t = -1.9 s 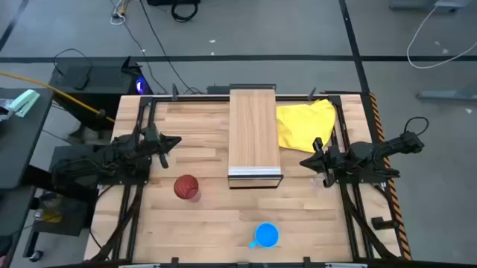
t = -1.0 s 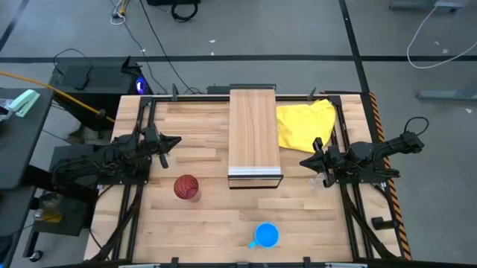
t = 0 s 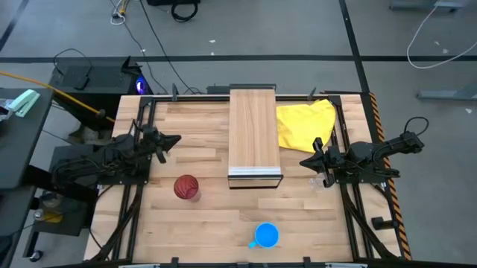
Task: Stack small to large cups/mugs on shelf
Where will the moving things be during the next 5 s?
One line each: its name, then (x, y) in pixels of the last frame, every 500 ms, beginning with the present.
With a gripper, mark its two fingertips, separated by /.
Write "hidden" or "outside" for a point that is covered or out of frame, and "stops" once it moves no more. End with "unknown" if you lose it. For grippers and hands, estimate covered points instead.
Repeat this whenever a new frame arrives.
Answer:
robot's left gripper: (181, 136)/(181, 137) (175, 125)/(175, 125) (153, 110)/(152, 110) (142, 102)/(141, 102) (169, 122)/(169, 122) (171, 155)/(172, 155) (168, 174)/(169, 174) (168, 181)/(173, 183) (170, 181)/(177, 183) (171, 182)/(178, 184) (175, 187)/(181, 189)
robot's right gripper: (300, 164)/(300, 163) (300, 164)/(300, 163) (305, 158)/(305, 158) (317, 149)/(317, 149) (319, 148)/(318, 148) (317, 149)/(316, 149) (308, 156)/(308, 155) (308, 159)/(307, 158) (309, 161)/(308, 161) stops

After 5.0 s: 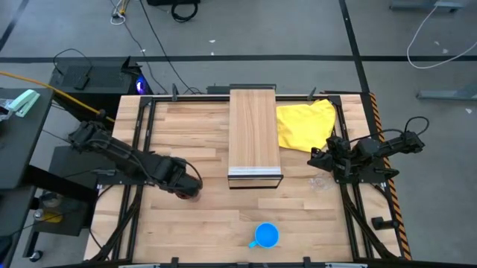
red translucent cup: (187, 188) (189, 188) (190, 188) (198, 167) (209, 131) (233, 131) (244, 143) (245, 147) (246, 151) (245, 151) (250, 150)
robot's left gripper: (175, 187)/(181, 189) (178, 184)/(182, 185) (180, 184)/(180, 184) (188, 162)/(188, 162) (192, 123)/(192, 123) (219, 124)/(219, 124) (232, 136)/(232, 136) (233, 140)/(233, 140) (235, 143)/(235, 143) (235, 142)/(236, 143) (240, 141)/(242, 143)
robot's right gripper: (308, 163)/(308, 163) (307, 164)/(307, 164) (307, 165)/(306, 164) (306, 165)/(306, 165) (305, 162)/(305, 162) (304, 152)/(303, 152) (300, 150)/(300, 150) (281, 154)/(282, 154) (269, 157)/(269, 157) (262, 160)/(262, 160) (263, 159)/(263, 159)

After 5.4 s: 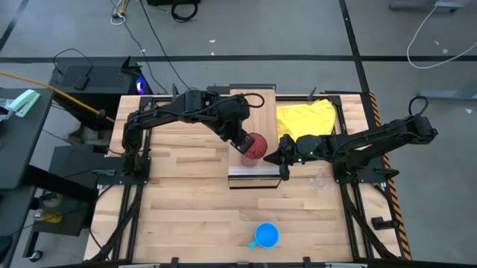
robot's left gripper: (241, 141)/(245, 143) (241, 137)/(246, 141) (232, 129)/(237, 133) (212, 139)/(216, 143) (234, 149)/(237, 152) (239, 153)/(241, 155) (239, 153)/(242, 156) (241, 154)/(243, 157) (221, 154)/(224, 156) (204, 160)/(206, 163) (201, 168)/(202, 171)
robot's right gripper: (263, 159)/(263, 159) (264, 159)/(264, 159) (264, 159)/(264, 159) (268, 155)/(268, 155) (269, 153)/(269, 153) (268, 152)/(268, 152) (268, 152)/(268, 152) (268, 152)/(268, 152) (278, 157)/(278, 157) (299, 188)/(299, 188) (290, 211)/(290, 211)

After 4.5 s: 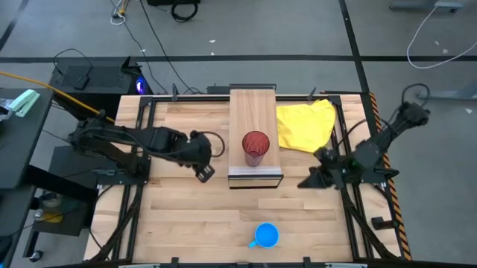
blue mug: (265, 235) (265, 235) (265, 235) (265, 235) (265, 235) (265, 235) (265, 235) (267, 235) (268, 234) (272, 226) (284, 205)
robot's left gripper: (204, 160)/(206, 163) (201, 168)/(202, 171) (201, 169)/(202, 172) (198, 184)/(199, 187) (198, 189)/(199, 190) (198, 189)/(200, 190) (198, 189)/(200, 190) (199, 189)/(200, 190) (199, 188)/(200, 189) stops
robot's right gripper: (299, 188)/(299, 188) (290, 211)/(290, 211) (298, 221)/(298, 221) (279, 222)/(280, 221) (274, 226)/(276, 223) (273, 227)/(275, 225) (274, 230)/(276, 227) (275, 227)/(277, 225) (274, 228)/(276, 225) (275, 226)/(276, 225) (284, 218)/(285, 217)

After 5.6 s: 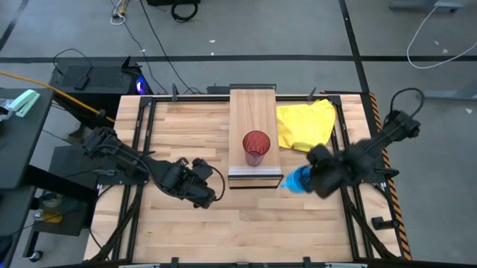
blue mug: (299, 180) (298, 136) (281, 115) (267, 114) (262, 117) (259, 120) stops
robot's left gripper: (203, 180)/(203, 181) (205, 175)/(205, 176) (206, 166)/(207, 166) (207, 160)/(207, 160) (208, 151)/(208, 151) (210, 150)/(211, 151) (211, 151)/(211, 151) (211, 151)/(211, 151) (211, 151)/(211, 151) (210, 150)/(211, 151) (209, 143)/(210, 144)
robot's right gripper: (311, 173)/(311, 173) (310, 130)/(310, 130) (294, 106)/(294, 106) (276, 108)/(276, 108) (272, 113)/(272, 113) (267, 115)/(267, 115) (266, 116)/(267, 116) (265, 117)/(267, 116) (264, 117)/(266, 115) (264, 113)/(267, 111) (277, 105)/(279, 103)

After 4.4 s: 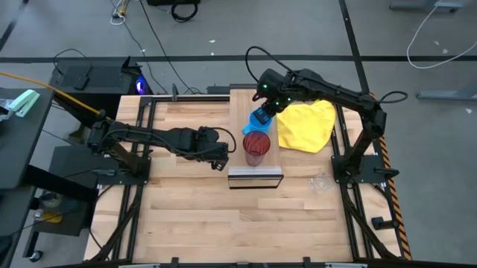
robot's left gripper: (210, 151)/(211, 151) (210, 145)/(211, 146) (210, 133)/(210, 133) (213, 117)/(213, 117) (221, 128)/(221, 129) (231, 137)/(231, 138) (238, 138)/(238, 138) (239, 135)/(239, 135) (237, 129)/(238, 129) (237, 128)/(238, 129) (234, 125)/(234, 126)
robot's right gripper: (263, 114)/(266, 112) (273, 107)/(275, 105) (294, 102)/(296, 100) (289, 110)/(292, 108) (276, 117)/(278, 116) (274, 118)/(274, 118) (272, 121)/(272, 120) (270, 123)/(270, 123) stops

